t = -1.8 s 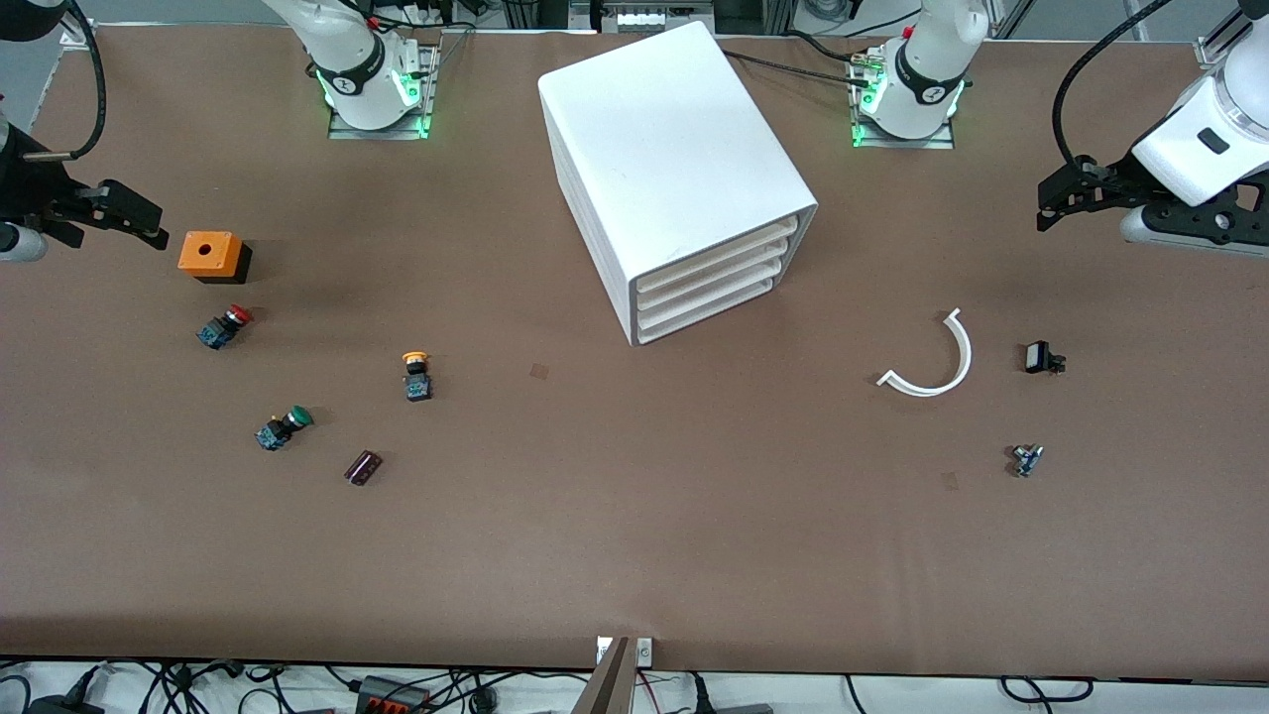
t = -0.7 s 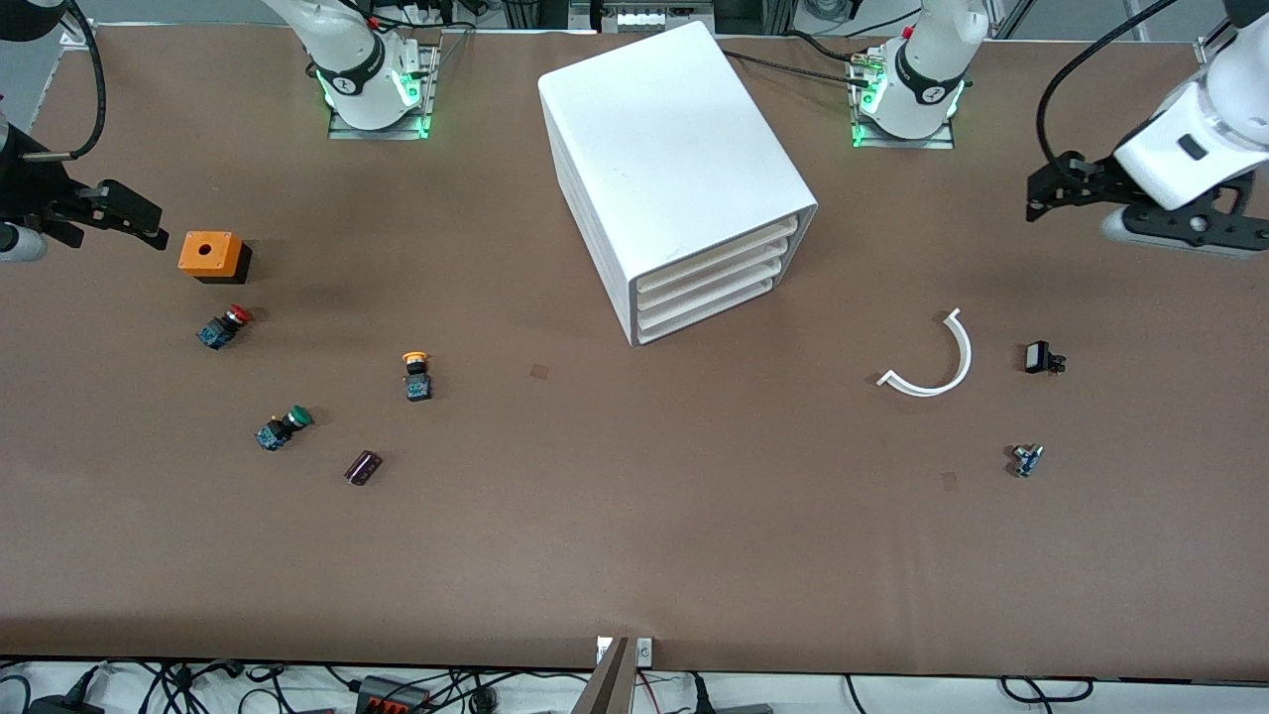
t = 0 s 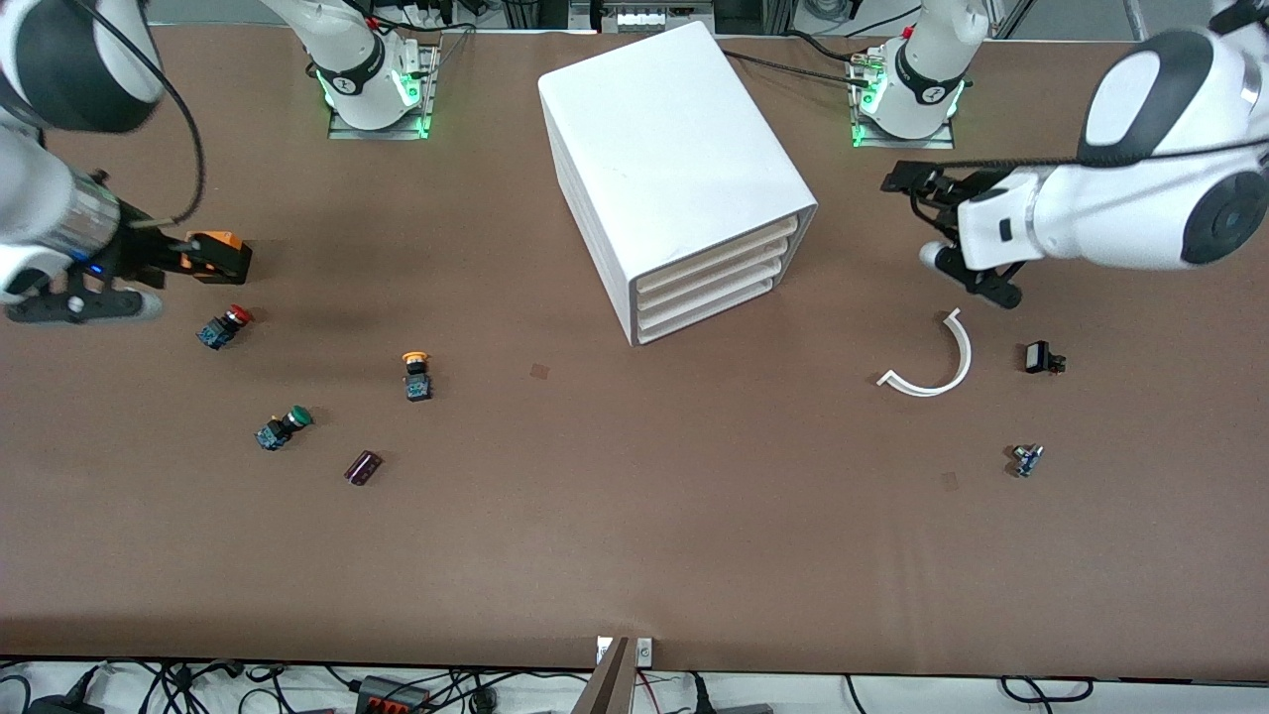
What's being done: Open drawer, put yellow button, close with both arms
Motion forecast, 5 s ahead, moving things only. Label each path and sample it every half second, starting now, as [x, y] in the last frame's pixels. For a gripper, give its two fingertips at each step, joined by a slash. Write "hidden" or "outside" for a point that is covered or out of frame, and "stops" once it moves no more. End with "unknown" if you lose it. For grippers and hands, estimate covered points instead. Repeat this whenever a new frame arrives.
yellow push button: [416, 375] [416, 375] [416, 375] [416, 375] [416, 375] [416, 377] [416, 379] [461, 387] [520, 383] [646, 312] [697, 301]
white cabinet drawer: [680, 169] [680, 169] [680, 169] [680, 169] [680, 169] [699, 209] [718, 250] stops
robot's left gripper: [889, 183]/[939, 213] [821, 236]/[846, 269] [780, 243]/[784, 272] [746, 230]/[748, 247] [746, 239]/[746, 244] [774, 283]/[775, 288] [795, 316]/[795, 322] [818, 315]/[822, 339] [872, 307]/[902, 332] [951, 312]/[1007, 325] [1007, 327]/[1077, 338]
robot's right gripper: [161, 280]/[233, 276] [262, 324]/[325, 313] [325, 356]/[383, 343] [365, 376]/[418, 362] [381, 380]/[431, 366] [391, 380]/[433, 368] [403, 380]/[424, 374] [404, 408]/[429, 400] [497, 387]/[526, 374] [630, 310]/[658, 298] [684, 301]/[711, 290]

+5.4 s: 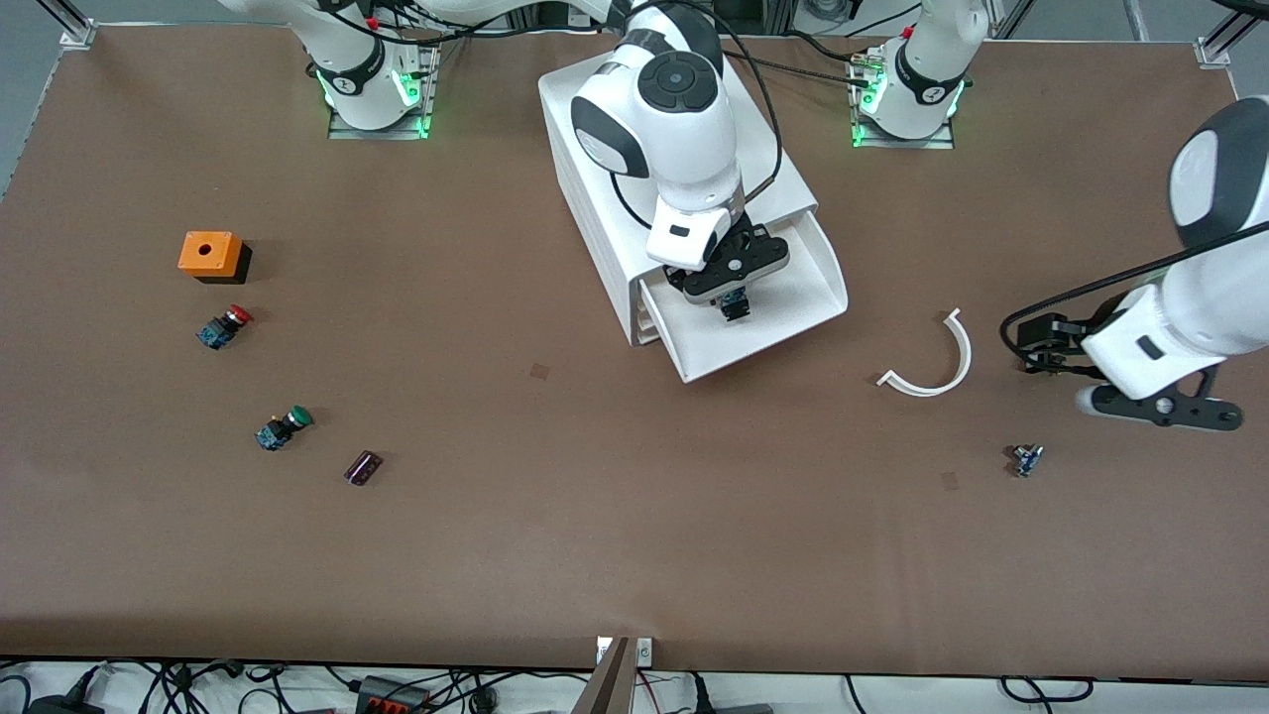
white cabinet drawer: [718, 252] [718, 252] [718, 252] [718, 252] [718, 252] [718, 252] [709, 233] [691, 193] [681, 172] stops
robot's left gripper: [1025, 349]/[1102, 359] [1036, 349]/[1114, 350] [1020, 347]/[1094, 347] [946, 373]/[1011, 356] [818, 380]/[872, 355] [756, 378]/[808, 354] [732, 357]/[785, 337] [711, 317]/[765, 300] [700, 292]/[755, 277] [696, 283]/[751, 269] [707, 282]/[763, 269]
robot's right gripper: [713, 300]/[738, 289] [711, 301]/[740, 289] [694, 293]/[754, 267] [590, 314]/[660, 297] [401, 393]/[474, 385] [254, 405]/[328, 406] [152, 369]/[228, 379] [42, 311]/[123, 324] [37, 289]/[121, 294] [64, 276]/[144, 278] [64, 258]/[144, 261]

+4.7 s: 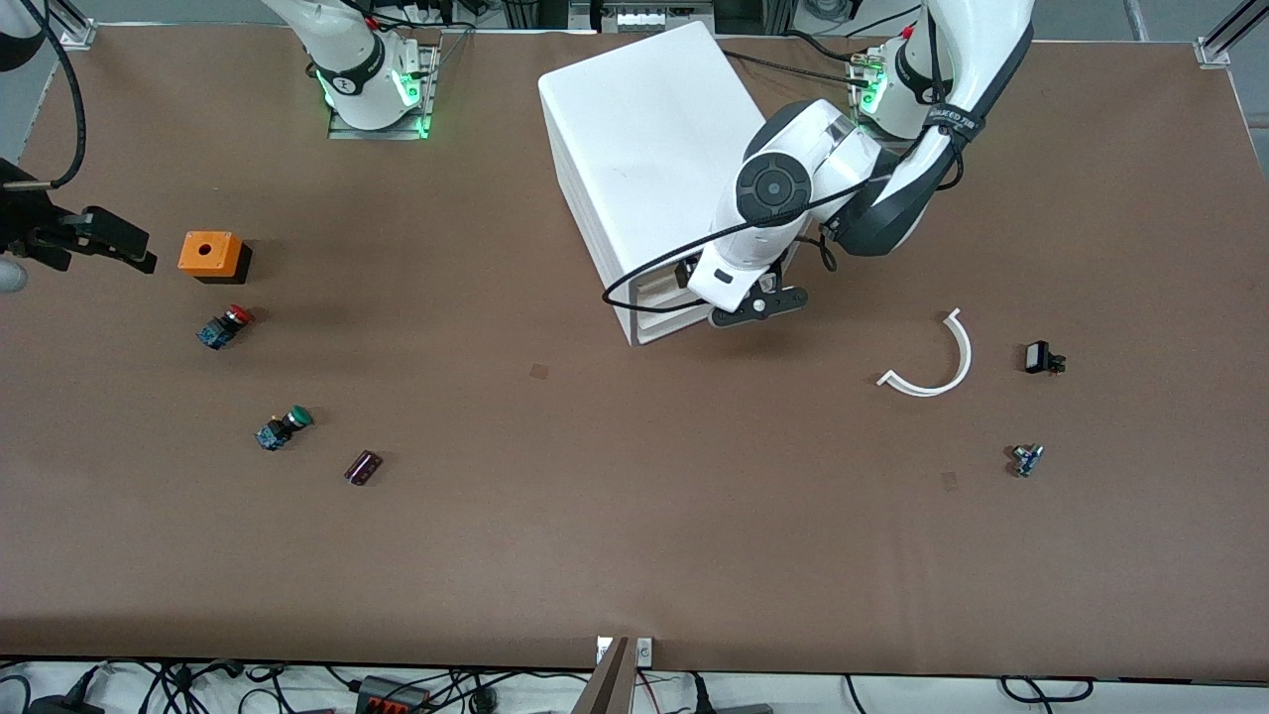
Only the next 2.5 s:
robot's left gripper: [696, 280]/[752, 266] [735, 295]/[794, 284] [876, 317]/[945, 316] [990, 302]/[1068, 306] [1044, 269]/[1125, 272] [1039, 244]/[1118, 246]

